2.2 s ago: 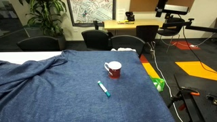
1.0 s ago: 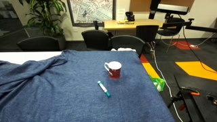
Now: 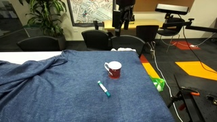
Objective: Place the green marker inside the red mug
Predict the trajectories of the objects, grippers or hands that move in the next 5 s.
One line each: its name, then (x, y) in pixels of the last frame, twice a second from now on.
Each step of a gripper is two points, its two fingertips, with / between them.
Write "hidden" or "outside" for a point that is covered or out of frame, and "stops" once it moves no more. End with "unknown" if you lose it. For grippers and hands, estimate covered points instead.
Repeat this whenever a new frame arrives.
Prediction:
gripper: (125, 30)/(117, 36) (117, 44)/(106, 49) (108, 57)/(95, 62) (106, 72)/(92, 78) (107, 76)/(94, 83) (107, 76)/(94, 83) (108, 76)/(95, 83) (108, 78)/(96, 84) (110, 80)/(98, 85) (109, 81)/(98, 86) (107, 83)/(99, 87)

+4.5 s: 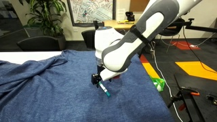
green and white marker: (104, 89) (104, 89) (104, 89) (103, 89) (102, 85) (106, 79) (111, 74) (112, 74) (110, 71) (108, 67) (106, 65)
gripper: (109, 81)/(98, 86) (107, 83)/(98, 87) (104, 85)/(101, 86) (103, 85)/(100, 86) (101, 81)/(98, 83) (104, 75)/(101, 76) (109, 68)/(106, 70) (109, 70)/(106, 71) (107, 66)/(105, 67) (105, 61)/(103, 62) (104, 55)/(101, 56)

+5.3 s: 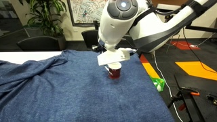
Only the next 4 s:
gripper: (103, 52)/(100, 52) (106, 48)/(103, 49) (113, 48)/(110, 48) (119, 47)/(116, 48) (121, 51)/(118, 51) (118, 53)/(116, 53) (119, 57)/(112, 58) (120, 54)/(108, 55) (120, 43)/(107, 42)

